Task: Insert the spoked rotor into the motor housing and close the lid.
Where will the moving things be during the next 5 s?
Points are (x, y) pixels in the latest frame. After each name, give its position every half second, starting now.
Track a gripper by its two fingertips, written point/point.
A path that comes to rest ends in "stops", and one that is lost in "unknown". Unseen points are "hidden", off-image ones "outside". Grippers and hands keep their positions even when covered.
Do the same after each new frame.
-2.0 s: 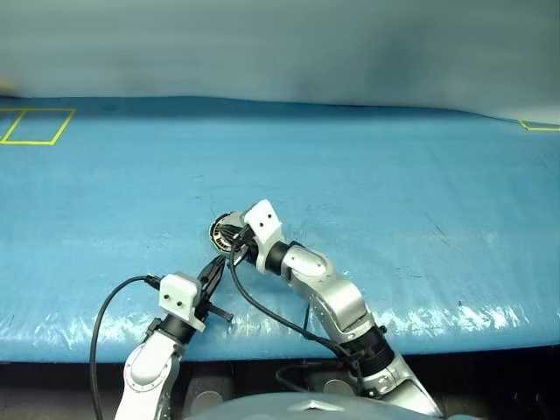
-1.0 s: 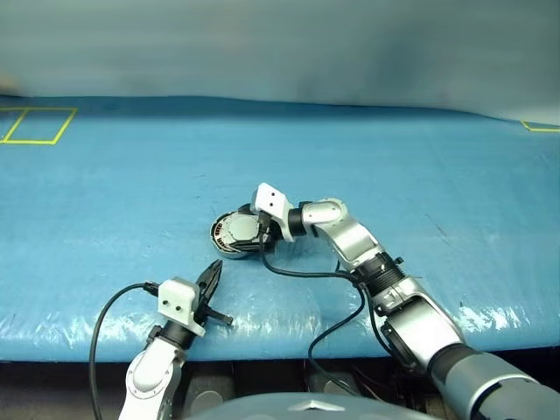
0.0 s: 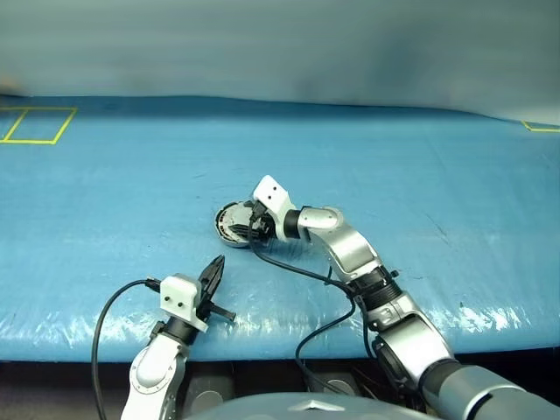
round silver motor lid: (245, 221) (236, 229) (220, 238) (216, 240) (226, 237) (227, 237) (227, 237) (222, 239) (212, 242) (202, 245) (197, 244)
round motor housing with copper coils: (239, 225) (229, 233) (218, 241) (216, 241) (218, 242) (218, 242) (218, 242) (215, 243) (209, 246) (203, 248) (199, 248)
left gripper: (220, 255)/(225, 256) (207, 248)/(210, 250) (209, 250)/(213, 253) (205, 252)/(208, 255) (205, 251)/(209, 253) (194, 249)/(198, 251) (191, 247)/(195, 249) (187, 246)/(190, 248) (172, 242)/(175, 244) (157, 239)/(160, 240) (178, 253)/(181, 255)
right gripper: (228, 228)/(244, 204) (220, 238)/(234, 212) (208, 249)/(216, 220) (203, 251)/(212, 220) (189, 232)/(207, 196) (212, 244)/(238, 218) (216, 248)/(244, 226) (208, 254)/(236, 230) (200, 256)/(225, 232) (192, 257)/(215, 233) (188, 257)/(210, 232)

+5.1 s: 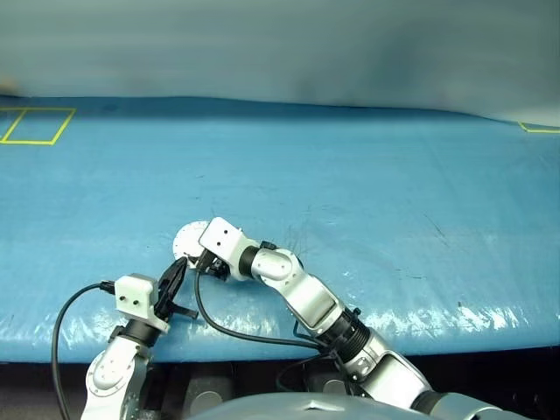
left gripper: (184, 256)/(187, 259) (190, 266)/(193, 269) (183, 264)/(187, 267) (149, 239)/(152, 240) (161, 234)/(164, 237) (176, 238)/(178, 242) (172, 246)/(174, 250) (173, 246)/(175, 250) (178, 244)/(179, 249) stops
right gripper: (187, 256)/(209, 231) (191, 255)/(211, 229) (192, 255)/(211, 229) (192, 256)/(210, 229) (191, 258)/(207, 229) (187, 262)/(203, 233) (187, 262)/(203, 233) (187, 262)/(203, 233) (188, 262)/(205, 233) (193, 266)/(214, 232) (215, 256)/(233, 241)

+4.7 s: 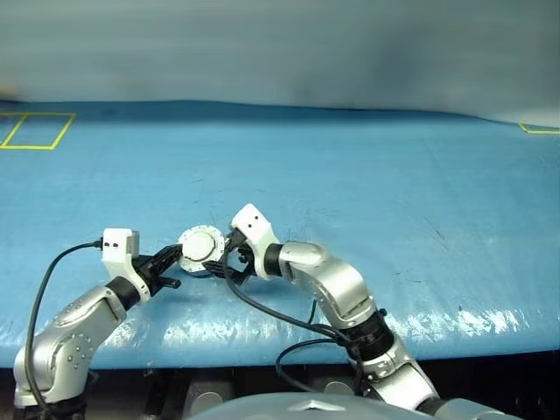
round silver motor lid: (201, 249) (201, 249) (197, 250) (195, 252) (194, 253) (195, 254) (192, 255) (192, 254) (193, 249) (215, 250) (226, 252)
round motor housing with copper coils: (202, 252) (202, 252) (198, 254) (195, 256) (195, 257) (195, 258) (193, 258) (193, 258) (194, 253) (216, 255) (227, 258)
left gripper: (182, 244)/(183, 249) (181, 244)/(182, 248) (178, 245)/(179, 249) (176, 246)/(177, 251) (175, 247)/(176, 252) (176, 248)/(176, 253) (174, 249)/(175, 253) (176, 245)/(179, 245) (167, 227)/(175, 220) (178, 225)/(183, 217) (186, 221)/(190, 212)
right gripper: (202, 264)/(229, 234) (224, 251)/(236, 246) (220, 249)/(226, 254) (209, 247)/(221, 259) (204, 247)/(219, 263) (202, 254)/(214, 267) (201, 262)/(211, 270) (202, 262)/(211, 270) (205, 254)/(213, 264) (227, 257)/(233, 267) (236, 261)/(240, 273)

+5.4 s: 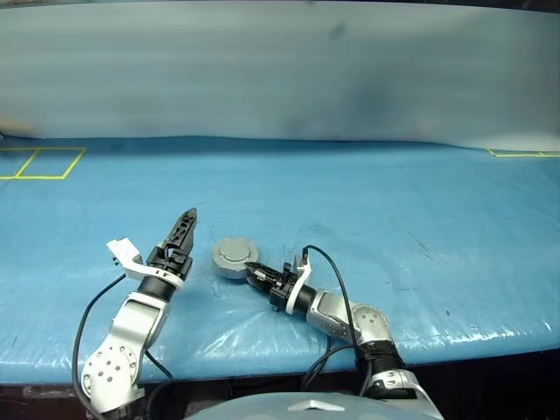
round silver motor lid: (235, 253) (239, 251) (240, 248) (240, 243) (243, 246) (245, 250) (246, 251) (247, 252) (243, 251) (241, 249) (239, 246)
round motor housing with copper coils: (235, 260) (239, 258) (240, 254) (240, 250) (243, 252) (245, 257) (246, 257) (247, 258) (243, 257) (241, 255) (239, 252)
left gripper: (193, 218)/(195, 208) (199, 218)/(203, 206) (203, 218)/(207, 206) (204, 219)/(208, 207) (198, 228)/(208, 214) (179, 251)/(204, 229) (167, 252)/(199, 237) (157, 251)/(195, 245) (163, 256)/(201, 250) (170, 257)/(205, 249) (181, 251)/(208, 237)

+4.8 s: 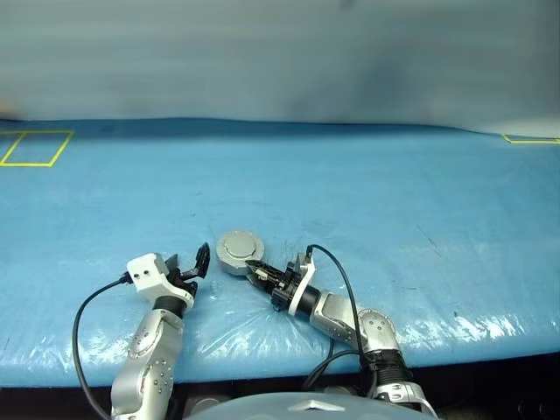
round silver motor lid: (241, 248) (237, 242) (243, 226) (251, 211) (260, 185) (248, 163) (233, 156) (220, 163) (220, 167) stops
round motor housing with copper coils: (241, 254) (237, 249) (243, 232) (251, 216) (260, 187) (250, 167) (235, 160) (222, 166) (222, 169) stops
left gripper: (176, 254)/(207, 242) (189, 247)/(211, 230) (202, 234)/(213, 213) (202, 206)/(198, 182) (205, 206)/(199, 182) (222, 201)/(214, 177) (230, 187)/(221, 163) (229, 179)/(222, 155) (227, 176)/(221, 156) (228, 175)/(224, 158) (228, 174)/(227, 160)
right gripper: (245, 261)/(247, 275) (242, 255)/(244, 269) (247, 240)/(251, 250) (255, 226)/(260, 236) (262, 200)/(266, 210) (252, 182)/(258, 192) (238, 178)/(246, 189) (226, 185)/(235, 197) (236, 193)/(250, 200) (262, 206)/(288, 203) (288, 220)/(326, 205)

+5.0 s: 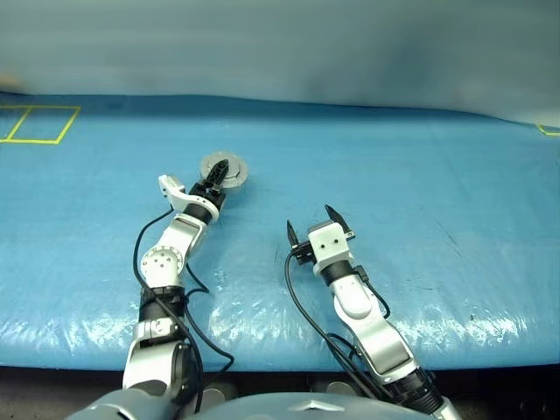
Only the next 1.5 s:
left gripper: (228, 174)/(227, 160) (217, 179)/(225, 167) (201, 195)/(216, 186) (184, 210)/(208, 205)

